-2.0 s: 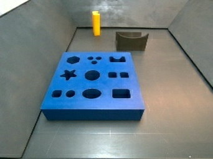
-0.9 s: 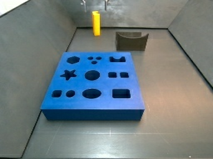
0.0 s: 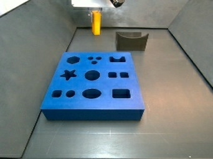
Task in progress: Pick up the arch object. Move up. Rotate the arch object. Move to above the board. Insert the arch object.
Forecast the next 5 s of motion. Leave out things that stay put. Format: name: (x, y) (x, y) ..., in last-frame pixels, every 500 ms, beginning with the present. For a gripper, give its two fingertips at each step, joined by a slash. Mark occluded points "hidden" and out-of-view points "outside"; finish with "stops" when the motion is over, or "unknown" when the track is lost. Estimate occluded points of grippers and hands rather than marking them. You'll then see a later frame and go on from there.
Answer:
yellow arch block: (96, 23) (95, 22) (96, 22) (96, 16) (95, 11) (91, 8) (88, 4) (85, 0) (84, 1) (85, 6) (86, 14)
gripper: (100, 22)/(90, 22) (98, 21)/(91, 21) (99, 21)/(92, 21) (100, 15)/(92, 15) (99, 10)/(90, 10) (95, 6)/(86, 6) outside outside outside (89, 3)/(79, 3) (90, 14)/(80, 14)

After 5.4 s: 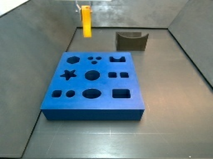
yellow arch block: (87, 21) (89, 36) stops
gripper: (91, 21)/(81, 21) (95, 28)/(78, 28) (97, 21)/(76, 21) (96, 18)/(75, 16) (95, 19)/(77, 15) (92, 20)/(79, 14) (89, 21)/(83, 14) (85, 21)/(86, 13) (85, 26)/(86, 18) (85, 34)/(87, 25) (86, 38)/(87, 32)

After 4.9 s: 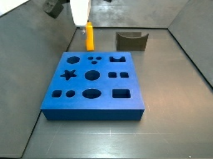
yellow arch block: (89, 36) (91, 28) (93, 20) (94, 14) (95, 7) (96, 0) hidden hidden hidden hidden hidden
gripper: (86, 39)/(87, 30) (88, 33)/(88, 29) (89, 21)/(90, 18) (90, 10)/(91, 7) outside outside outside outside outside outside outside

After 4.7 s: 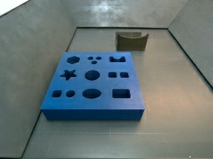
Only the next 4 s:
yellow arch block: hidden hidden hidden hidden (124, 8) (123, 24) (122, 41) (120, 44) (118, 44)
gripper: outside outside outside outside (135, 5)/(118, 4) (131, 26)/(117, 25) (129, 45)/(116, 43) (129, 47)/(116, 45) (126, 47)/(113, 47)

